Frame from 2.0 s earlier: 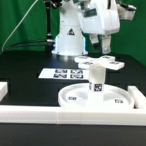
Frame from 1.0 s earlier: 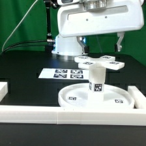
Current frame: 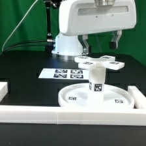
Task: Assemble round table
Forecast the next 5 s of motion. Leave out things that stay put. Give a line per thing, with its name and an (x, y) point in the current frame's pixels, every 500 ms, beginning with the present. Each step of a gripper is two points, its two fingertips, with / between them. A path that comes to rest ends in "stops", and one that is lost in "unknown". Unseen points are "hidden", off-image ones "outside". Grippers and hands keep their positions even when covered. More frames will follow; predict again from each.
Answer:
gripper: (90, 53)/(111, 49) (97, 55)/(106, 51) (100, 56)/(100, 52) (104, 58)/(98, 53) (103, 62)/(96, 56) (101, 67)/(94, 61) (99, 67)/(95, 62) (96, 67)/(97, 63) (92, 66)/(103, 64) (91, 66)/(105, 65) (89, 64)/(107, 65)

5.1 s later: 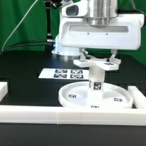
gripper: (89, 65)/(107, 65) (91, 64)/(106, 66) (92, 65)/(103, 67) (96, 65)/(100, 67) (100, 65)/(96, 67) (101, 59)/(97, 61) (102, 52)/(99, 53) (99, 54)/(111, 55) (96, 54)/(116, 53) (96, 53)/(121, 51) (96, 52)/(121, 50)

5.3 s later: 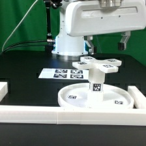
gripper: (96, 53)/(119, 50) (95, 55)/(113, 51) (94, 56)/(106, 51) (95, 60)/(99, 55) (92, 64)/(97, 60) (92, 65)/(98, 60) (93, 63)/(96, 61) (98, 55)/(98, 55) (98, 56)/(100, 55) (94, 59)/(100, 55) (92, 64)/(100, 59)

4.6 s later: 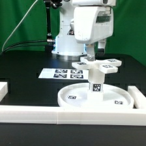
gripper: (93, 60)/(100, 55) (92, 64)/(100, 59) (92, 64)/(100, 59) (96, 59)/(103, 56) (97, 62)/(102, 59) (96, 63)/(101, 60) (94, 63)/(100, 60) (93, 63)/(100, 60) (92, 60)/(99, 58) (91, 62)/(99, 60) (88, 66)/(98, 62)

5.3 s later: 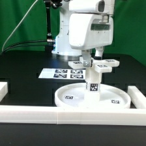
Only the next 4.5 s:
white cross-shaped table base: (94, 67) (93, 67) (93, 67) (96, 67) (97, 67) (97, 67) (98, 67) stops
white round tabletop: (93, 98) (91, 98) (92, 98) (95, 98) stops
white table leg with tags: (93, 88) (92, 88) (92, 88) (95, 88) (96, 88) stops
gripper: (88, 67)/(97, 63) (89, 66)/(95, 64) (86, 66)/(98, 64) (87, 65)/(103, 64) (88, 64)/(106, 65) (89, 64)/(105, 65) (93, 64)/(104, 66) (96, 63)/(101, 66) (97, 63)/(101, 66) (97, 38)/(104, 38)

